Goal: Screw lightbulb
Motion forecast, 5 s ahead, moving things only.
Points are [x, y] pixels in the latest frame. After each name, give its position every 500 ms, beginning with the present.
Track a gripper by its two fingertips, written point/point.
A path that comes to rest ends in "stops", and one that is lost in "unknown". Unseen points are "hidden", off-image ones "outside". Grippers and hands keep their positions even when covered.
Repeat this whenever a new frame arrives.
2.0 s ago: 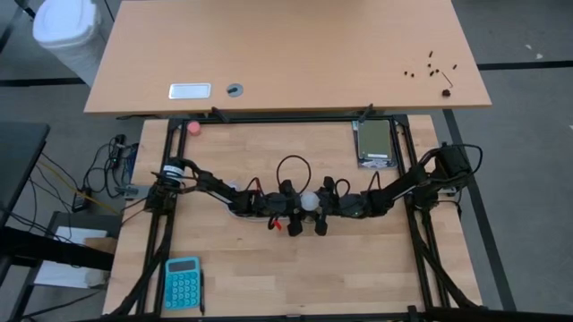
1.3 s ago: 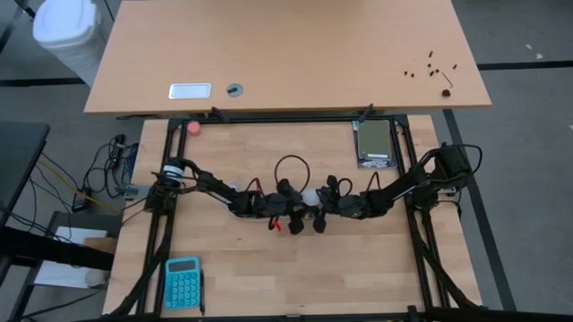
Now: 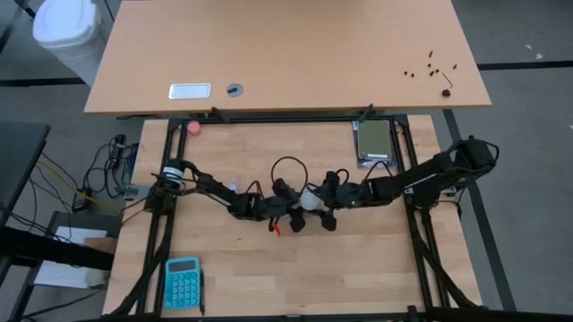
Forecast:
robot's right gripper: [307, 211]/[309, 194] [309, 207]/[310, 189] [303, 207]/[303, 190] [302, 204]/[302, 186] [303, 201]/[303, 182] [318, 192]/[320, 173] [329, 202]/[333, 187] [314, 209]/[316, 193] [310, 207]/[313, 190] [310, 208]/[312, 191] [315, 210]/[315, 194]

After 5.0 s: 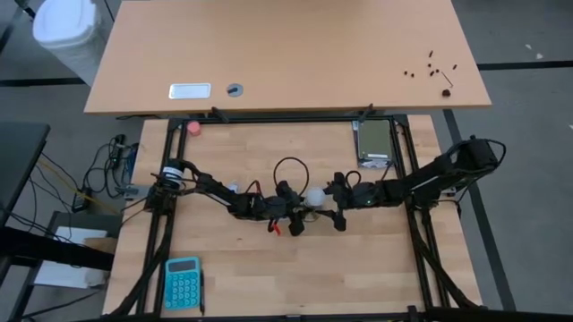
robot's right gripper: [315, 210]/[315, 194] [311, 212]/[309, 195] [316, 209]/[314, 197] [311, 206]/[310, 197] [315, 205]/[314, 195] [314, 207]/[313, 192] [311, 204]/[307, 189] [312, 210]/[304, 196] stops

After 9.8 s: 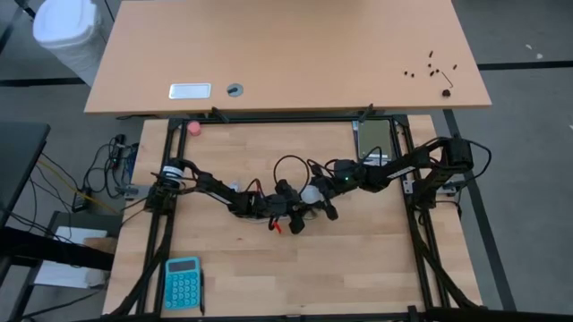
white light bulb: [311, 195] [310, 195] [309, 196] [310, 195] [312, 195] [315, 196] [316, 195] [314, 196] [317, 197] [324, 196] [330, 195]
lamp socket with round base: [308, 209] [308, 209] [308, 209] [308, 209] [308, 209] [309, 209] [309, 209] [310, 210] [312, 211] [319, 211] [325, 211]
robot's left gripper: [307, 199]/[311, 208] [307, 199]/[311, 208] [307, 199]/[311, 208] [307, 199]/[311, 209] [307, 200]/[311, 209] [307, 200]/[311, 209] [307, 200]/[311, 209] [308, 199]/[312, 209] [310, 200]/[314, 210] [316, 199]/[320, 209] [326, 201]/[330, 211]
robot's right gripper: [302, 207]/[299, 195] [303, 208]/[299, 196] [302, 206]/[300, 198] [303, 206]/[300, 196] [308, 205]/[304, 189] [309, 206]/[305, 189] [312, 205]/[308, 191] [312, 209]/[307, 192] [317, 210]/[311, 194] [320, 210]/[315, 194] [326, 209]/[321, 193]

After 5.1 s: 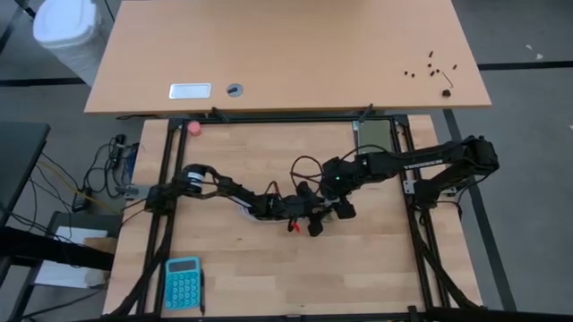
white light bulb: [331, 195] [333, 194] [337, 192] [341, 192] [345, 191] [366, 194] [392, 202] [390, 207] [389, 210] [393, 212] [395, 214]
lamp socket with round base: [326, 211] [327, 210] [330, 206] [334, 205] [337, 204] [339, 203] [339, 203] [339, 205] [339, 207] stops
robot's left gripper: [327, 202]/[331, 212] [327, 199]/[331, 209] [327, 196]/[331, 205] [327, 194]/[331, 204] [331, 194]/[335, 204] [337, 194]/[341, 204] [337, 195]/[341, 205] [336, 198]/[339, 210] [336, 200]/[339, 211] stops
robot's right gripper: [326, 209]/[321, 193] [325, 207]/[321, 190] [340, 200]/[337, 183] [348, 197]/[344, 176] [356, 198]/[353, 178] [357, 203]/[355, 184] [367, 207]/[369, 188] [382, 215]/[385, 197] [380, 220]/[385, 203] [385, 217]/[389, 207] [383, 217]/[386, 210]

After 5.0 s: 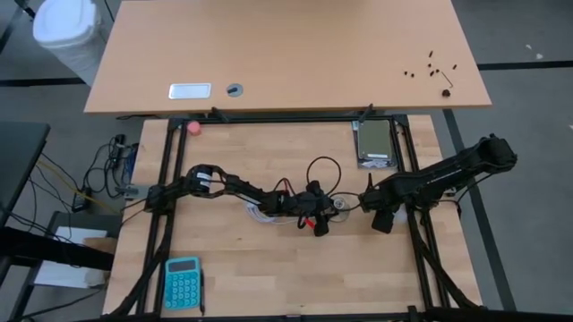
white light bulb: [395, 214] [384, 211] [377, 209] [366, 210] [351, 211] [346, 209] [346, 207] [343, 206] [343, 207] [347, 204] [347, 200]
robot's left gripper: [335, 203]/[337, 215] [333, 202]/[335, 214] [334, 199]/[337, 216] [326, 195]/[328, 214] [322, 193]/[324, 213] [317, 190]/[319, 209] [317, 182]/[319, 199] [320, 195]/[321, 211] [322, 202]/[322, 218] [318, 191]/[323, 209] [316, 181]/[324, 199]
robot's right gripper: [383, 217]/[386, 210] [367, 214]/[369, 207] [364, 211]/[366, 204] [348, 215]/[350, 208] [344, 213]/[348, 209] [332, 206]/[335, 205] [334, 198]/[340, 202] [330, 205]/[337, 209] [329, 201]/[336, 205] [334, 202]/[338, 204] [338, 195]/[336, 192]

